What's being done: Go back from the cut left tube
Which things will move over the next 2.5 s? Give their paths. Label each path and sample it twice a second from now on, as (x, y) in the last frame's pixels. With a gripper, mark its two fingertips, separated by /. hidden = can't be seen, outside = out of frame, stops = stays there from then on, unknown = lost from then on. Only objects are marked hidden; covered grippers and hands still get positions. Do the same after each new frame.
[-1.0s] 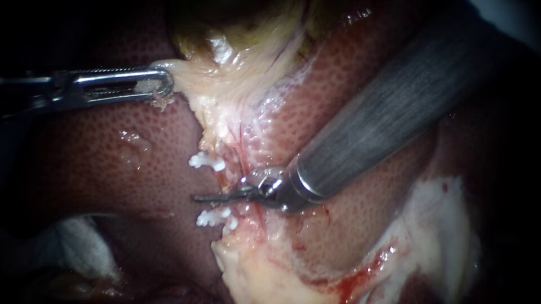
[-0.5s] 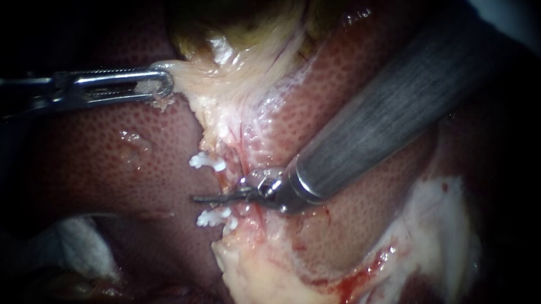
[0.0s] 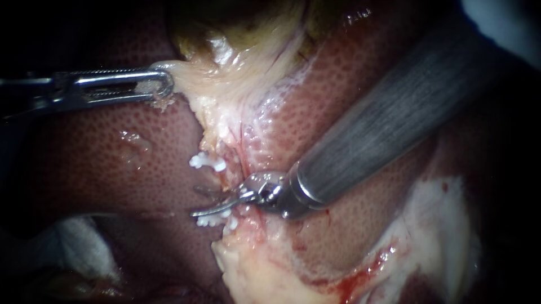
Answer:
green gallbladder with pale neck: (243, 46) (243, 46) (243, 46) (247, 46) (253, 46) (259, 46)
left gripper: (173, 84)/(167, 72) (173, 84)/(167, 71) (174, 84)/(168, 71) (190, 89)/(184, 75) (216, 98)/(211, 82) (238, 106)/(232, 87)
right gripper: (196, 188)/(190, 215) (235, 187)/(237, 219) (299, 164)/(304, 203) (331, 150)/(337, 191) stops

